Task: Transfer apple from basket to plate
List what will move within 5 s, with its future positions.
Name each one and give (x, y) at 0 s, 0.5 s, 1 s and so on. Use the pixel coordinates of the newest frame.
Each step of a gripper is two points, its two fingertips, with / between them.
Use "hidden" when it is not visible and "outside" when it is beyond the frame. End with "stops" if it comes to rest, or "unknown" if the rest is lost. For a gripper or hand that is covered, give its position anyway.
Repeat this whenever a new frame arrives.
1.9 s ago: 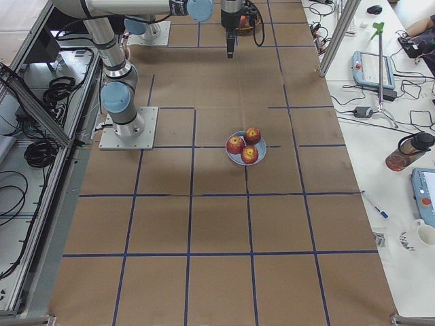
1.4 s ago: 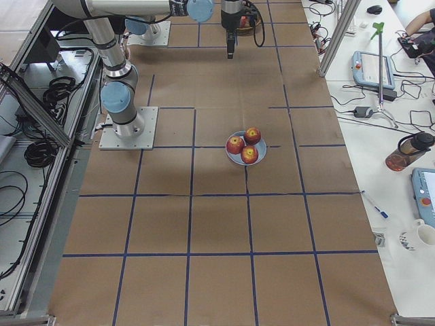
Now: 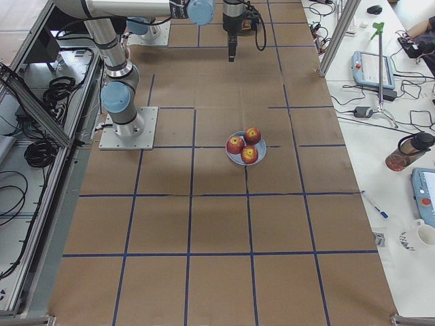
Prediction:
robot's left gripper: outside outside (246, 1)/(241, 9) (245, 9)/(240, 16) (245, 15)/(241, 22) (243, 19)/(239, 26) (241, 22)/(238, 27) (245, 17)/(243, 21) (245, 28)/(244, 33) (243, 49)/(242, 55) (249, 67)/(248, 73)

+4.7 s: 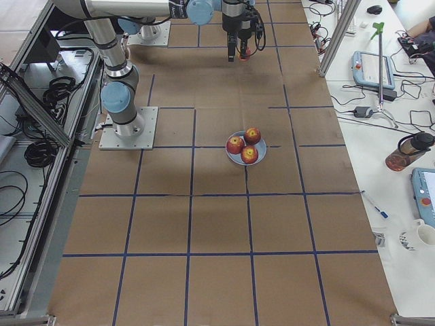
red-yellow apple: (244, 53) (243, 60) (243, 67) stops
robot's left gripper: (245, 57)/(244, 63) (249, 69)/(248, 75) (243, 71)/(242, 77) (242, 69)/(241, 77) (242, 53)/(240, 64) (234, 9)/(232, 20) outside outside outside stops
robot's right gripper: (231, 48)/(231, 61) (232, 47)/(231, 60) (232, 46)/(231, 60) (232, 46)/(231, 60) (232, 47)/(231, 61) (232, 46)/(232, 60) (236, 41)/(235, 54) (245, 33)/(246, 45) (248, 44)/(249, 55) (247, 58)/(248, 69) (245, 66)/(246, 77)

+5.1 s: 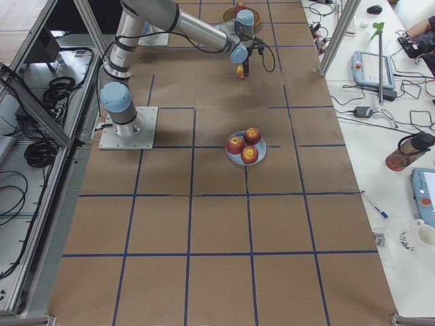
red-yellow apple: (243, 71) (244, 67) (245, 64) (248, 72) (252, 91) (256, 110) (251, 126) (248, 134) (247, 137) stops
robot's right gripper: (244, 66)/(245, 78) (245, 69)/(246, 78) (247, 68)/(247, 74) (253, 56)/(253, 62) (262, 74)/(263, 82) (257, 112)/(259, 120) (249, 129)/(252, 137) (248, 135)/(251, 144) (249, 136)/(251, 144) (250, 132)/(253, 144) (254, 117)/(258, 134)

